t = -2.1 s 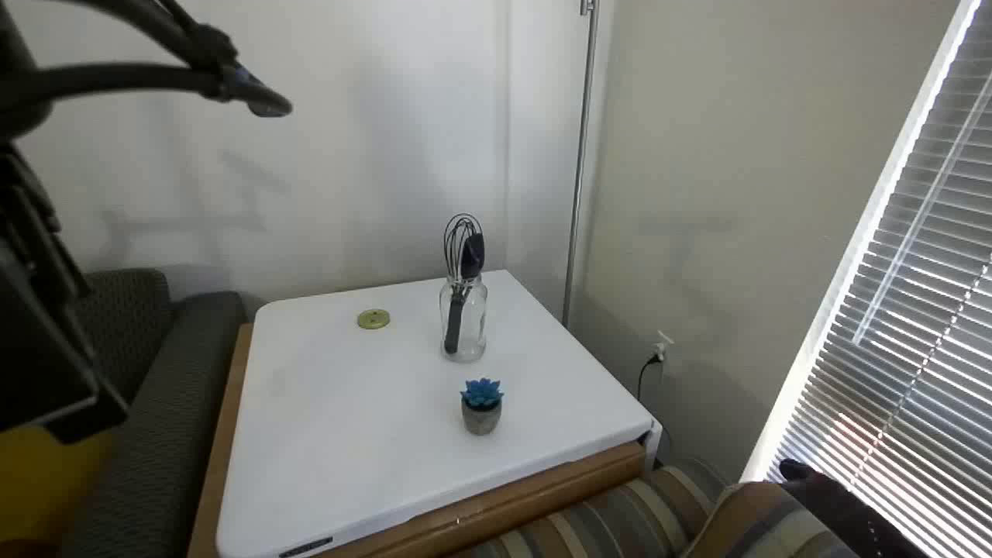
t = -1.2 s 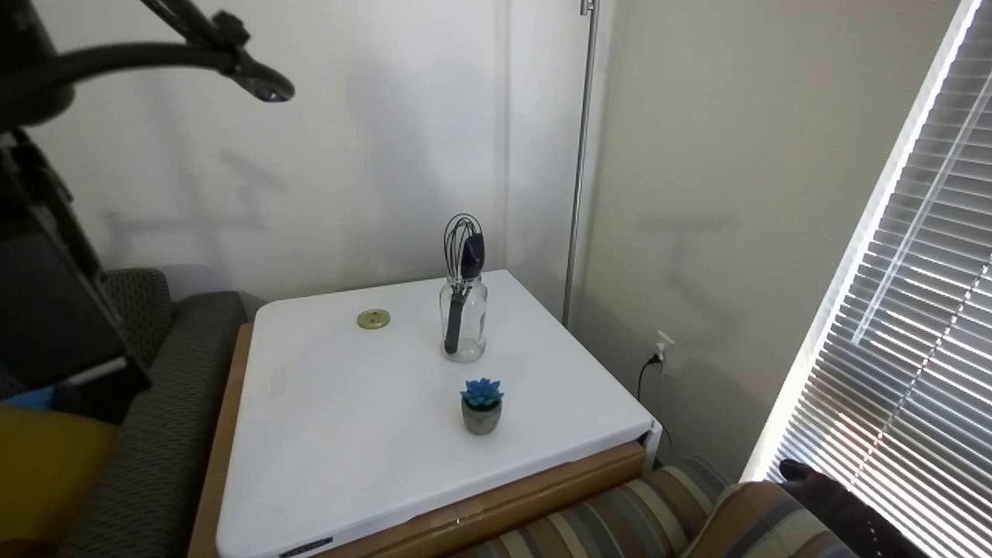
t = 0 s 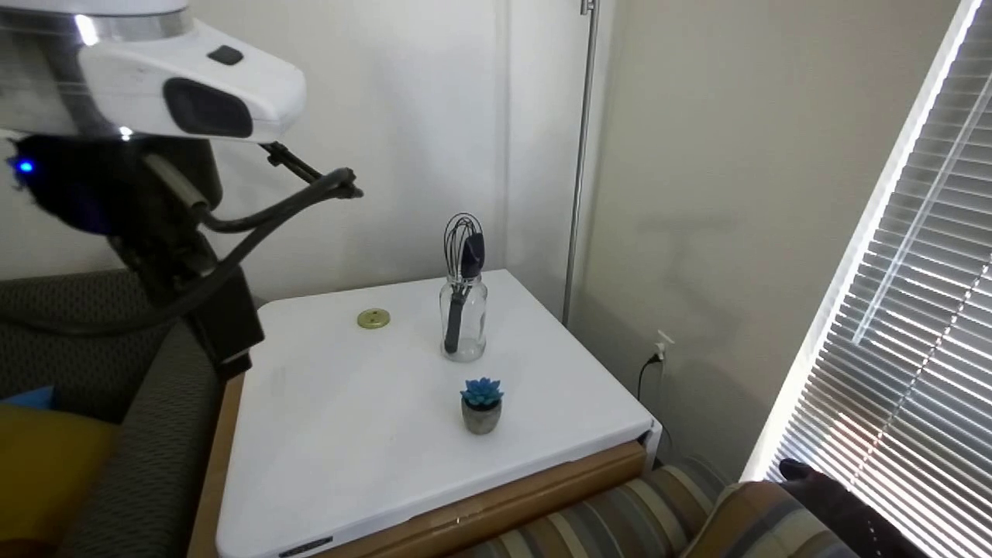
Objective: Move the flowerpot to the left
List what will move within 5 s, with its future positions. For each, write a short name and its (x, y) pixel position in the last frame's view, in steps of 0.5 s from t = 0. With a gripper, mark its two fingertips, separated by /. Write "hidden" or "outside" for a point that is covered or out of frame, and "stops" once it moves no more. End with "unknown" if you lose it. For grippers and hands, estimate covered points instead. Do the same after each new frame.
gripper: (237, 367)/(176, 307) (344, 326)/(284, 291) (350, 331)/(290, 295) (440, 361)/(384, 320) (446, 364)/(398, 325) (451, 358)/(398, 326) (491, 360)/(433, 344) (496, 364)/(439, 348) (498, 383)/(440, 371) (510, 395)/(455, 386) (520, 394)/(467, 387)

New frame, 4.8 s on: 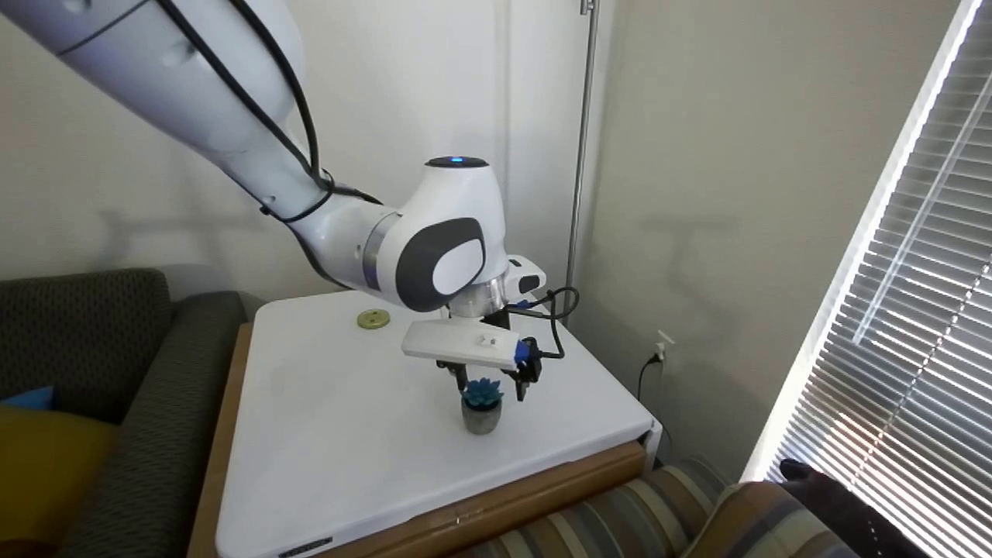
small gray flowerpot with blue succulent: (482, 406) (482, 406) (481, 408) (479, 409) (479, 409) (480, 408) (472, 378) (434, 354) (391, 336) (354, 331) (333, 356)
gripper: (518, 394)/(464, 387) (523, 397)/(471, 390) (518, 413)/(466, 402) (513, 418)/(461, 402) (501, 430)/(454, 412) (499, 427)/(464, 414) (492, 400)/(457, 388) (464, 361)/(429, 351) (413, 352)/(377, 344) (376, 345)/(340, 340) (354, 369)/(317, 364)

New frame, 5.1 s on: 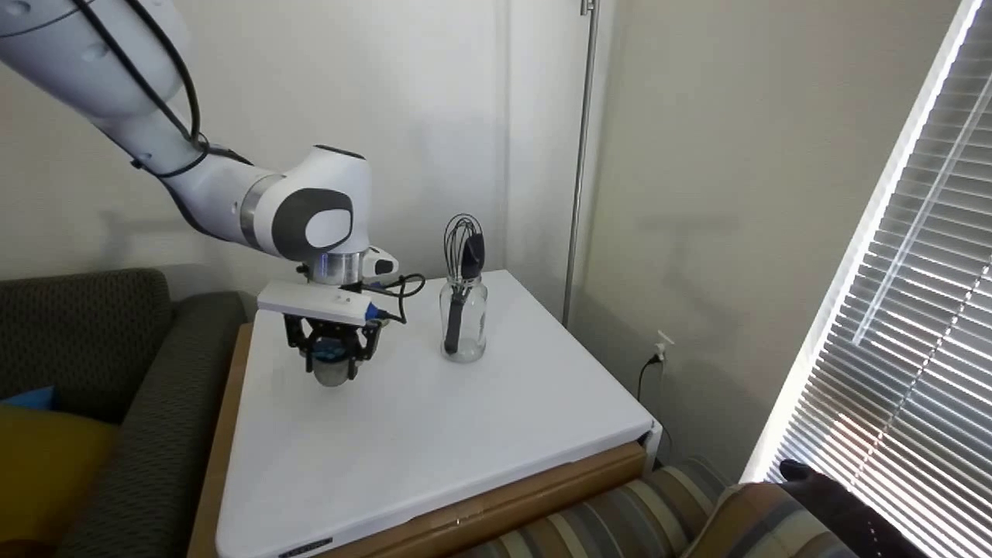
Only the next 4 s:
small gray flowerpot with blue succulent: (330, 360) (337, 369) (330, 379) (313, 392) (305, 407) stops
gripper: (353, 373)/(316, 367) (365, 379)/(333, 371) (352, 395)/(320, 387) (338, 407)/(303, 398) (327, 428)/(293, 417) (326, 430)/(293, 415) (338, 417)/(292, 397) (363, 357)/(309, 341) unknown

